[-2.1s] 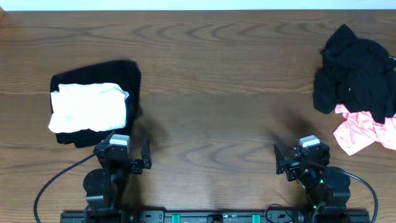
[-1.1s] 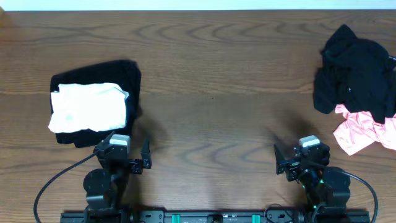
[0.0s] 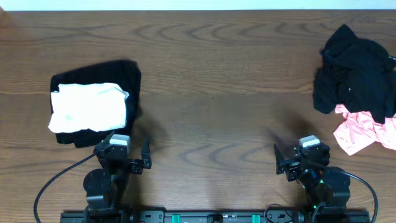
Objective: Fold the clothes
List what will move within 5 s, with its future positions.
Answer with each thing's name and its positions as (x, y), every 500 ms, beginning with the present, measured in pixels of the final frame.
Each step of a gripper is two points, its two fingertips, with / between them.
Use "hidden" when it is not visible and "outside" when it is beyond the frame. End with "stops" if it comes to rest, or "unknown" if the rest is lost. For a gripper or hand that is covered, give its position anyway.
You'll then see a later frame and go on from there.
dark navy shirt: (351, 72) (351, 72) (351, 72) (351, 72) (351, 72) (351, 72) (351, 72) (351, 72) (312, 69) (253, 66) (253, 67)
black garment with white logo: (362, 77) (362, 77) (362, 77) (362, 77) (362, 77) (362, 77) (362, 77) (364, 75) (329, 70) (275, 64) (316, 83)
pink garment: (365, 124) (365, 124) (365, 124) (365, 124) (365, 124) (365, 124) (365, 124) (365, 123) (364, 119) (363, 115) (363, 115)
robot's left gripper: (114, 132)/(147, 138) (114, 132)/(147, 138) (117, 132)/(149, 138) (129, 131)/(158, 139) (118, 121)/(148, 120) (112, 106)/(143, 102) (112, 106)/(143, 102) (112, 106)/(144, 102) stops
robot's right gripper: (276, 146)/(307, 137) (276, 145)/(308, 137) (260, 147)/(287, 130) (264, 134)/(288, 126) (264, 103)/(290, 102) (305, 70)/(336, 83) (347, 71)/(370, 89) (349, 86)/(352, 89) (341, 27)/(341, 27) (276, 32)/(276, 32) (393, 39)/(393, 39)

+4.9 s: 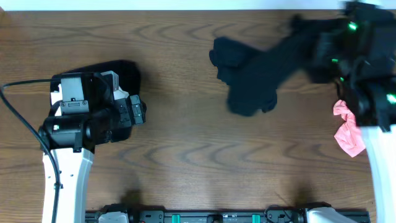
black garment with white logo: (289, 63) (392, 139) (352, 111) (356, 87) (357, 95) (361, 103) (361, 103) (364, 105) (376, 110) (376, 114) (376, 114)
pink garment: (363, 115) (363, 115) (363, 118) (364, 123) (363, 125) (361, 125) stops
robot's left gripper: (113, 109)/(144, 105) (116, 110)/(146, 105) (116, 115)/(146, 110) (115, 116)/(145, 111) (115, 118)/(146, 113) (121, 110)/(151, 106) (116, 113)/(148, 113) stops
robot's right gripper: (343, 35)/(343, 35) outside outside outside outside (371, 41)/(389, 52) (313, 65)/(336, 72) (327, 85)/(329, 85) outside outside (267, 44)/(285, 45)

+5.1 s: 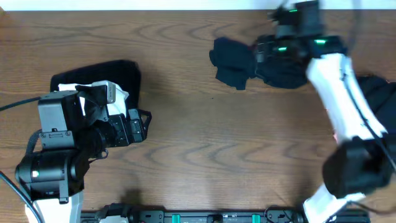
dark navy shirt: (257, 65) (257, 65) (254, 63) (225, 92) (271, 83) (330, 81) (266, 102) stops
robot's left gripper: (117, 115)/(149, 114) (120, 118)/(151, 115) (122, 117)/(152, 113) (121, 116)/(152, 112) (122, 117)/(152, 114) (122, 118)/(152, 114) (122, 118)/(152, 114) (141, 117)/(161, 117) stops
robot's right gripper: (249, 49)/(267, 48) (233, 72)/(243, 73) (238, 60)/(238, 60) (221, 67)/(221, 67) (306, 53)/(306, 53) (309, 59)/(309, 59) (242, 72)/(255, 72) (237, 71)/(252, 70) (222, 89)/(233, 83) (231, 60)/(231, 60) (229, 78)/(240, 71)

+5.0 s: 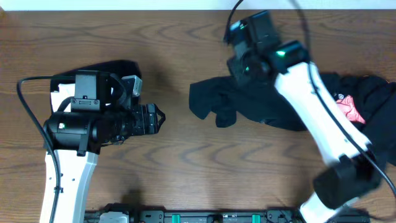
dark navy shirt: (265, 101) (264, 98) (260, 91) (250, 78) (247, 74) (247, 74) (247, 74) (247, 74) (248, 75) (247, 77) (244, 80)
robot's right gripper: (230, 73)/(241, 66) (226, 89)/(227, 89) (216, 36)/(216, 36) (220, 48)/(237, 40) (213, 78)/(230, 71) (228, 80)/(228, 80) (239, 41)/(246, 39) (217, 82)/(233, 74) (228, 79)/(232, 77) (240, 58)/(241, 58) (247, 51)/(251, 49)

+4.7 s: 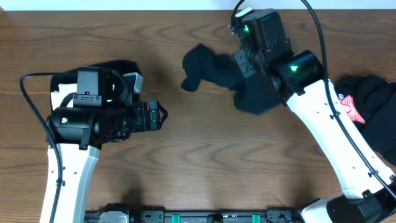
dark navy shirt: (245, 78) (244, 81) (243, 83) (243, 83) (244, 84) (245, 91) (259, 83) (287, 87) (270, 85) (241, 82) (231, 85)
robot's left gripper: (139, 113)/(166, 113) (143, 112)/(169, 113) (147, 110)/(173, 112) (147, 110)/(173, 112) (147, 110)/(173, 112) (147, 107)/(173, 109) (155, 110)/(181, 114) (153, 109)/(179, 113) stops
robot's right gripper: (247, 47)/(251, 45) (248, 61)/(263, 56) (230, 103)/(248, 97) (234, 109)/(241, 106) (241, 85)/(241, 85) (253, 64)/(253, 64) (257, 54)/(257, 54) (337, 31)/(337, 31) (283, 38)/(283, 38) (287, 64)/(302, 64) (248, 80)/(266, 79)

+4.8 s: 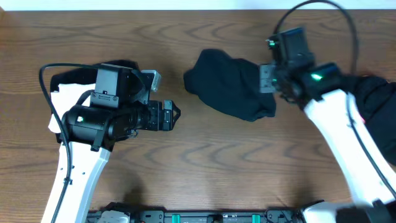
dark navy shirt: (231, 85) (231, 85) (231, 85) (235, 83) (283, 75) (308, 83) (264, 97) (239, 104) (242, 101) (245, 97) (245, 96)
robot's left gripper: (153, 108)/(180, 112) (153, 109)/(180, 113) (153, 109)/(180, 113) (153, 109)/(180, 113) (153, 109)/(180, 113) (153, 108)/(180, 112) (153, 108)/(180, 112) (155, 106)/(182, 110) (157, 106)/(183, 109) (158, 104)/(183, 108) (186, 91)/(209, 101)
robot's right gripper: (262, 76)/(280, 74) (257, 83)/(275, 84) (260, 107)/(275, 109) (264, 114)/(264, 114) (309, 35)/(309, 35) (281, 40)/(281, 40) (236, 65)/(254, 59) (241, 90)/(257, 88) (234, 80)/(247, 79) (244, 60)/(244, 60) (249, 47)/(249, 47)

